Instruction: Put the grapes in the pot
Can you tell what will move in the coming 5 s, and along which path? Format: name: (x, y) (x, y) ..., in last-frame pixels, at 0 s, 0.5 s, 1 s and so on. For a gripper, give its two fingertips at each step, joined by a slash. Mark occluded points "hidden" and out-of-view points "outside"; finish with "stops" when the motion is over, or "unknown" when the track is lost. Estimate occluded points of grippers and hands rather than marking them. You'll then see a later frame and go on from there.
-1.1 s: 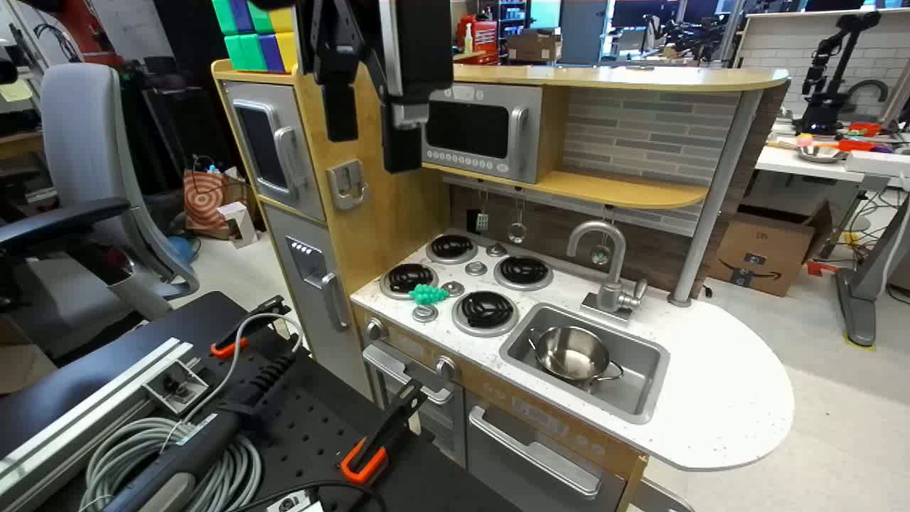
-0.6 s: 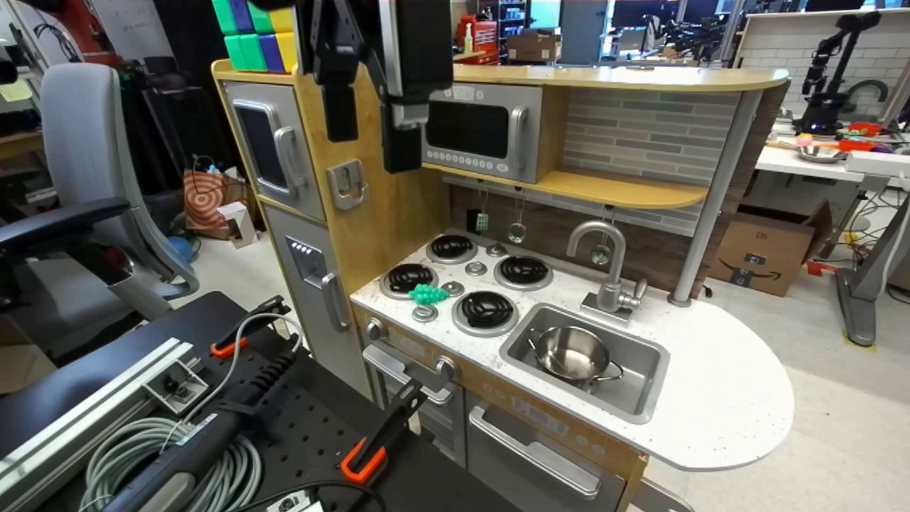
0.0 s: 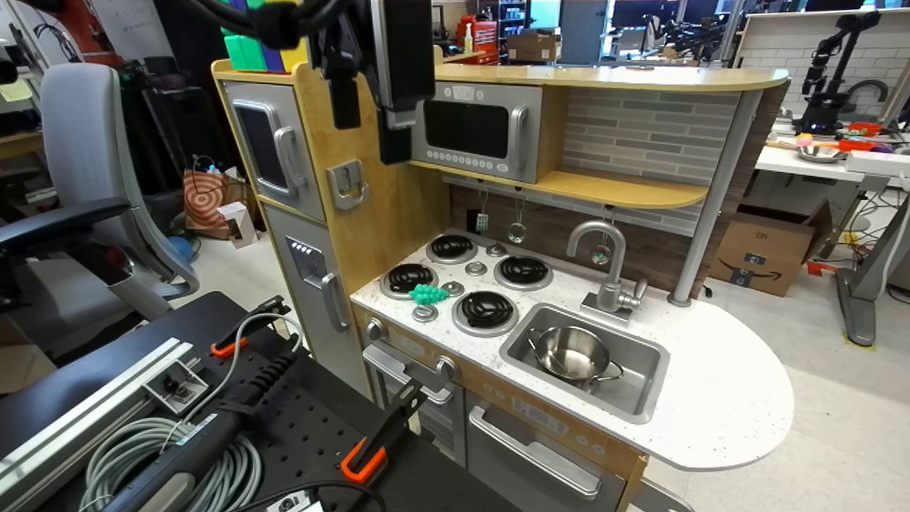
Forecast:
gripper: (395, 161)/(351, 129) (424, 197)/(404, 162) (437, 240)/(425, 210) (443, 266)/(431, 240) (440, 267)/(431, 240) (407, 280)/(411, 248) (420, 291)/(422, 261) (423, 289)/(424, 264) (428, 304)/(430, 285) (430, 298)/(430, 287) (435, 304)/(436, 292)

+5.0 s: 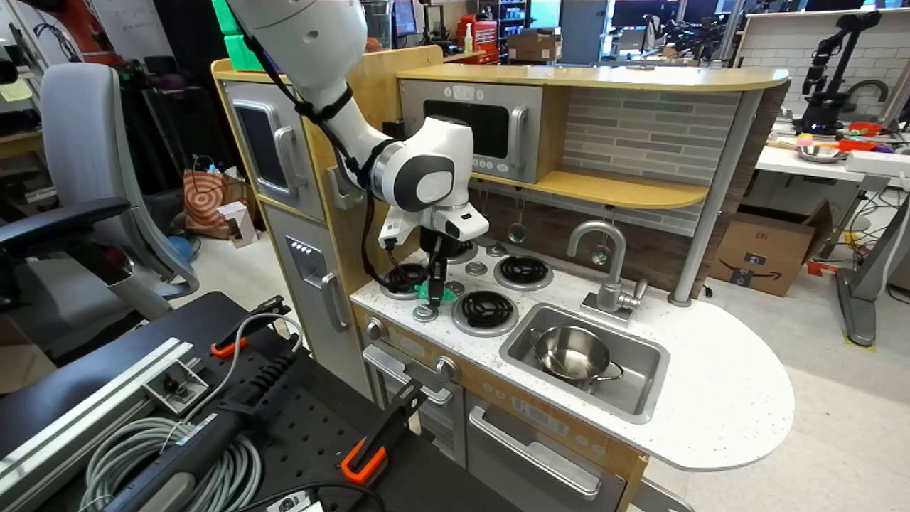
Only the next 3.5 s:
green toy grapes: (434, 293) (487, 298) (589, 323) (590, 326) (583, 333) (579, 342) (574, 351) (572, 357)
gripper: (435, 304)/(436, 292) (483, 311)/(487, 295) (580, 339)/(587, 318) (582, 339)/(590, 321) (576, 344)/(583, 328) (565, 341)/(576, 315) (520, 337)/(528, 302) (484, 329)/(486, 287)

